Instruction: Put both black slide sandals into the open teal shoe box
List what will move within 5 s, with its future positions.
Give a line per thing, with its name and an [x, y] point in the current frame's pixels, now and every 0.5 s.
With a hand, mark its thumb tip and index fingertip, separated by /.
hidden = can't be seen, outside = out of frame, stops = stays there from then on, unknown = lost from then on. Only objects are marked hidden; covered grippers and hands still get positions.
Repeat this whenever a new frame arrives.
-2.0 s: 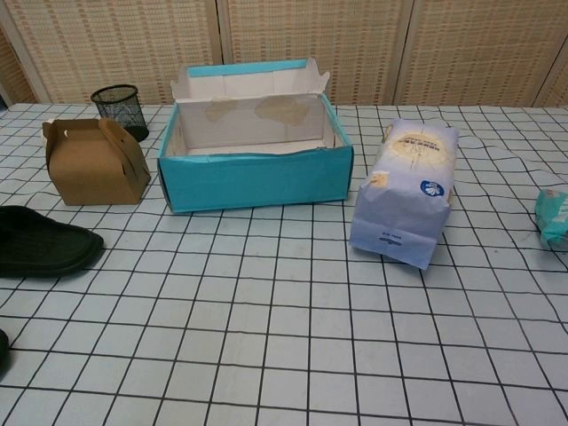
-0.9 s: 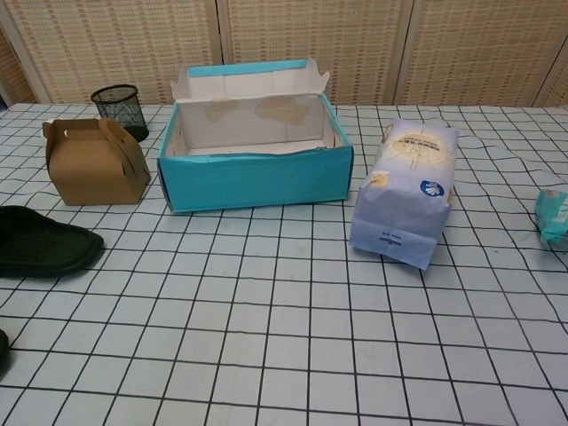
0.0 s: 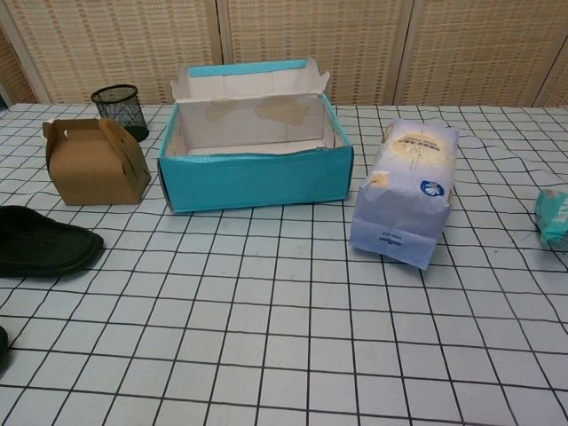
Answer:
black slide sandal: [3, 347] [11, 319] [7, 211] [35, 142] [129, 98] [179, 68] [212, 56] [254, 79] [284, 90] [257, 115] [212, 123]
teal shoe box: [255, 145] [255, 145] [255, 145] [255, 145] [264, 144] [294, 140] [296, 140] [296, 140] [296, 140] [264, 144] [212, 157]
brown cardboard gable box: [97, 163] [97, 163] [97, 163] [97, 163] [135, 149] [156, 138] [138, 148] [139, 148] [139, 148] [138, 148] [95, 154]
left robot hand: outside outside outside outside [91, 104]/[112, 67] [141, 73]/[163, 33] [175, 61]/[193, 22] [217, 86]/[235, 49] [245, 97]/[262, 60] [222, 118]/[241, 84] [180, 126]/[200, 93]

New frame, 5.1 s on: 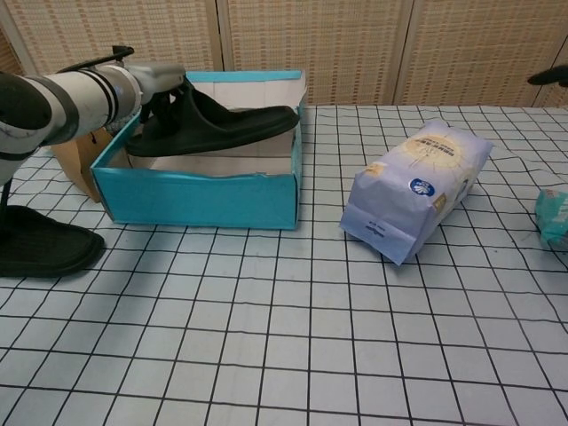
black slide sandal: [206, 124] [204, 118] [202, 120] [201, 121] [206, 126] [206, 125] [206, 119] [204, 113] [203, 106] [197, 90] [196, 101]
left robot hand: [175, 127]/[194, 94] [172, 125]/[188, 90] [170, 126]/[186, 92] [169, 127]/[186, 93] [174, 132]/[191, 99] [175, 131]/[195, 99] [174, 113]/[208, 87] [180, 96]/[204, 69] [183, 80]/[200, 55] [179, 59]/[192, 31] [156, 101]/[181, 75]
right robot hand: [566, 164]/[529, 81] [401, 103]/[367, 21] [322, 113]/[283, 51] [291, 125]/[255, 75] [274, 121]/[264, 99] [271, 119]/[263, 99] [276, 122]/[266, 101] [282, 123]/[273, 99] [285, 127]/[273, 101] [276, 124]/[264, 98] [267, 108]/[256, 86]

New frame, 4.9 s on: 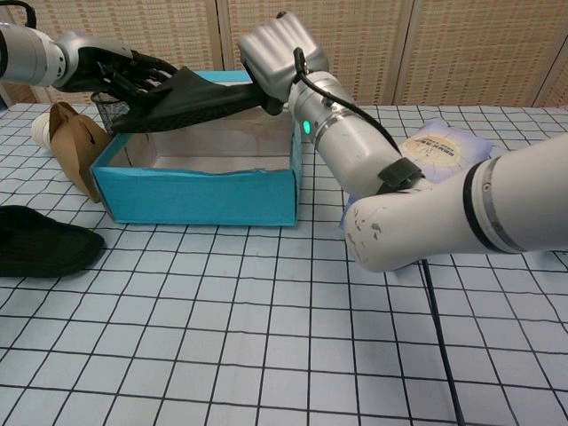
black slide sandal: [195, 102] [197, 96] [213, 104] [204, 106] [219, 116] [220, 134] [223, 140] [233, 144] [239, 151] [242, 161] [242, 161]
teal shoe box: [205, 157] [202, 157] [202, 157] [202, 157] [210, 156] [208, 155] [216, 156] [231, 155] stops
left robot hand: [155, 102]/[180, 75] [158, 95]/[184, 69] [164, 112]/[184, 82] [154, 101]/[169, 68] [150, 101]/[168, 69] [144, 101]/[162, 69] [139, 106]/[158, 74] [135, 110]/[154, 78] [123, 105]/[143, 71] [65, 144]/[96, 100] [0, 226]/[11, 186]
right robot hand: [267, 108]/[257, 86] [268, 108]/[255, 88] [277, 112]/[264, 92] [275, 119]/[264, 96] [277, 135]/[267, 113] [270, 146]/[259, 125] [277, 146]/[264, 124] [291, 145]/[257, 85] [312, 139]/[263, 67] [415, 146]/[369, 50] [566, 182]/[545, 89]

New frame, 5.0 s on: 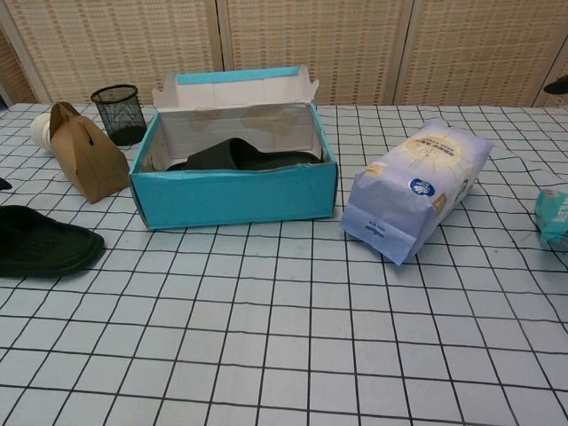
black slide sandal: [35, 243] [35, 243] [35, 243] [39, 241] [42, 236] [43, 227] [47, 169] [100, 113] [172, 103] [217, 120] [242, 128]
left robot hand: [0, 226]/[11, 186] outside outside [0, 235]/[21, 202] [0, 230]/[27, 197] [0, 225]/[8, 198] outside [55, 110]/[98, 67] [124, 109]/[159, 74] [178, 116]/[204, 91] [206, 118]/[228, 98]
right robot hand: [566, 182]/[545, 89] [566, 204]/[535, 112] [566, 169]/[507, 77] [566, 181]/[512, 90] [566, 191]/[516, 100] [566, 198]/[520, 106] [566, 206]/[522, 115] [566, 218]/[539, 130] [566, 237]/[557, 150] [566, 259]/[560, 175] [566, 274]/[554, 189]

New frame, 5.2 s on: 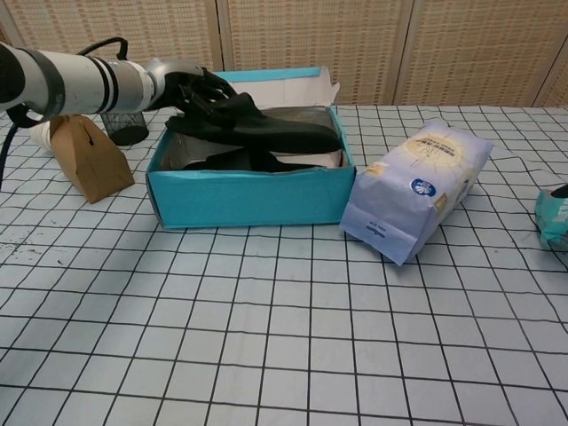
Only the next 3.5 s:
black slide sandal: [253, 165] [236, 166] [228, 163] [231, 164] [241, 167] stops
black slide sandal: [251, 128] [233, 141] [223, 147] [224, 144] [235, 136] stops
teal shoe box: [251, 155] [234, 155] [229, 152] [231, 152] [238, 157] stops
left robot hand: [216, 116]/[237, 98] [207, 140]/[218, 118] [191, 149]/[212, 130] [191, 150]/[211, 126] [202, 141]/[215, 103] [185, 113]/[200, 65] [159, 116]/[184, 61] outside
right robot hand: [566, 279]/[551, 193] [566, 293]/[545, 209] [566, 298]/[541, 214] [566, 298]/[540, 214] [566, 296]/[540, 212] [566, 297]/[538, 213] outside outside

